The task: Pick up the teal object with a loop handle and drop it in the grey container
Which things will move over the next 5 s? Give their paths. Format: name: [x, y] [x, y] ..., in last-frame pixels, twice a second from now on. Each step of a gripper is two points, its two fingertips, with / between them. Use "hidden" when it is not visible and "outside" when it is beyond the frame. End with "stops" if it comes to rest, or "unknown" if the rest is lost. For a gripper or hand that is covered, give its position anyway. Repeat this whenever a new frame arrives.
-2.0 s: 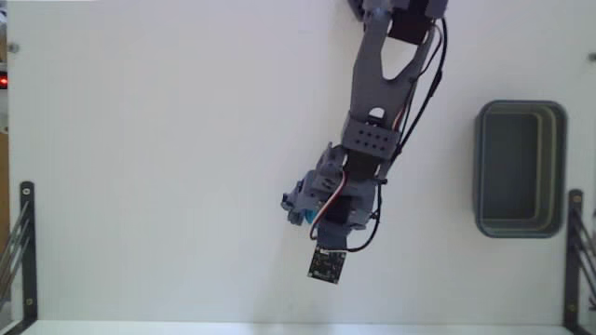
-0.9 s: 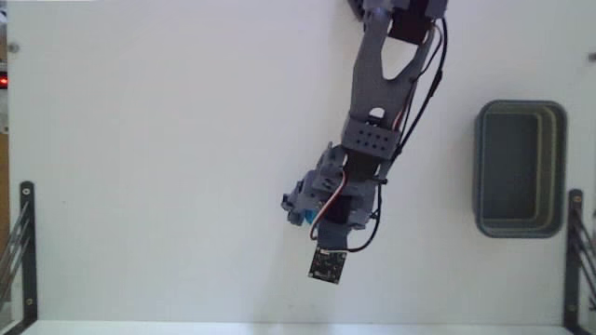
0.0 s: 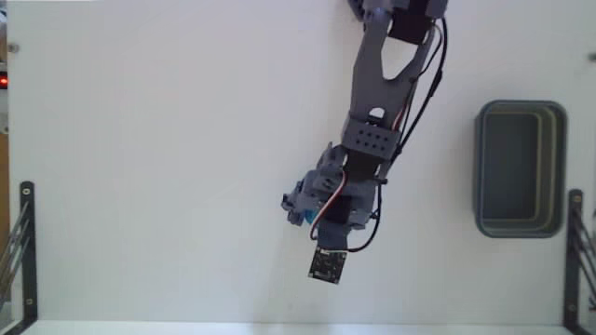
teal cup with loop handle: [319, 205] [319, 207] [320, 210] [324, 214] [333, 217] [375, 215] [418, 213] [459, 205] [498, 187] [519, 173] [523, 173]
gripper: [326, 237]/[336, 200] [329, 233]/[339, 195] [330, 242]/[341, 202] [332, 246]/[343, 204] [338, 248]/[348, 206] [377, 252]/[380, 209] [428, 249]/[422, 205] [486, 232]/[469, 190] [531, 208]/[505, 169] [554, 192]/[524, 156] [558, 191]/[528, 155]

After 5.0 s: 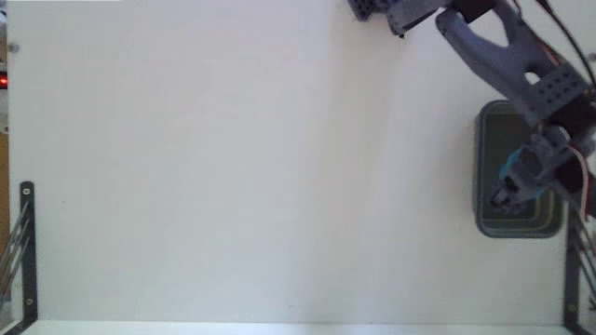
teal cup with loop handle: [523, 173] [497, 167] [502, 167] [505, 166] [507, 163] hidden hidden [504, 142] stops
gripper: [558, 191]/[528, 155] [562, 188]/[502, 119] [562, 188]/[502, 119] [562, 188]/[502, 119] [562, 188]/[502, 119] [550, 187]/[494, 116] [518, 185]/[471, 109] [476, 178]/[443, 99] [436, 162]/[419, 83] [414, 148]/[406, 71] [408, 143]/[403, 67]

